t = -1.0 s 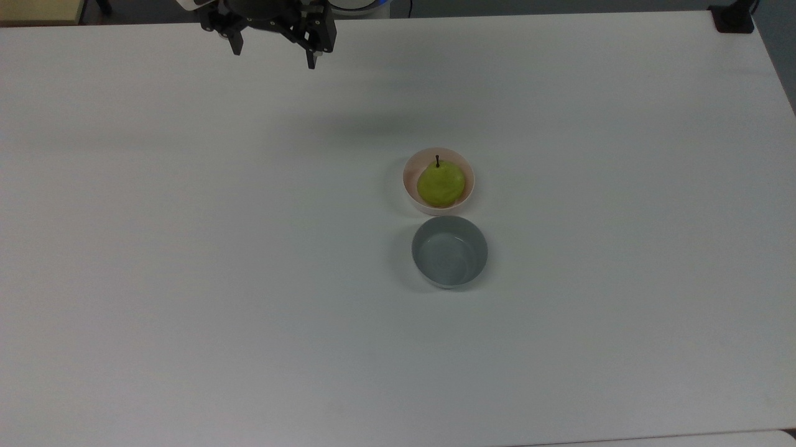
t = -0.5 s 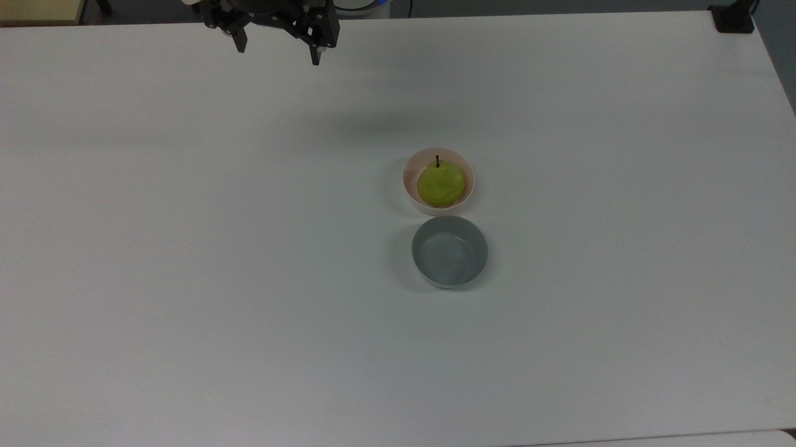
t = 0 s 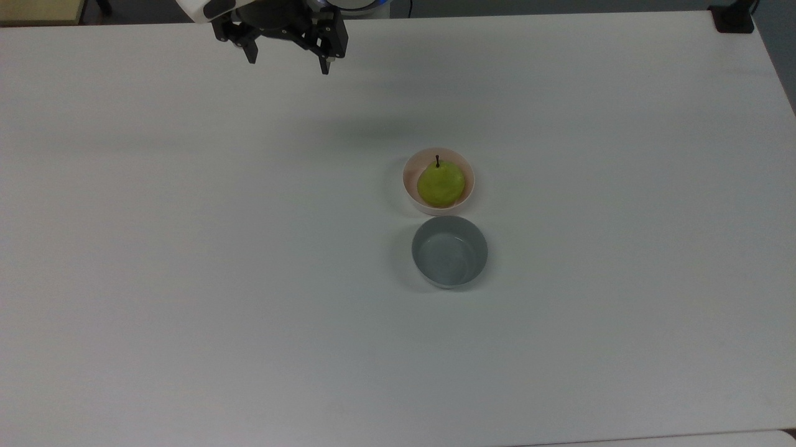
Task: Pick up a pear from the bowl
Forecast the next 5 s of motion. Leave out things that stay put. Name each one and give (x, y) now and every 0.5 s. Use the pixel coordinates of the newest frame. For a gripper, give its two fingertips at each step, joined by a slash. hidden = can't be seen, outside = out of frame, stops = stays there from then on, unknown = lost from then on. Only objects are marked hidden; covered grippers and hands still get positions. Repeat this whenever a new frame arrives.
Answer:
green pear: (440, 183) (440, 183) (440, 183) (440, 183) (440, 183) (439, 183) (430, 179) (414, 162) (342, 162) (292, 184) (282, 204)
gripper: (257, 56)/(323, 67) (333, 91)/(398, 93) (396, 134)/(455, 129) (421, 155)/(474, 148) (423, 175)/(471, 166) (421, 181)/(462, 174) (414, 182)/(455, 176) (403, 152)/(447, 146) (320, 157)/(365, 153) (259, 173)/(304, 172) (260, 197)/(303, 196)

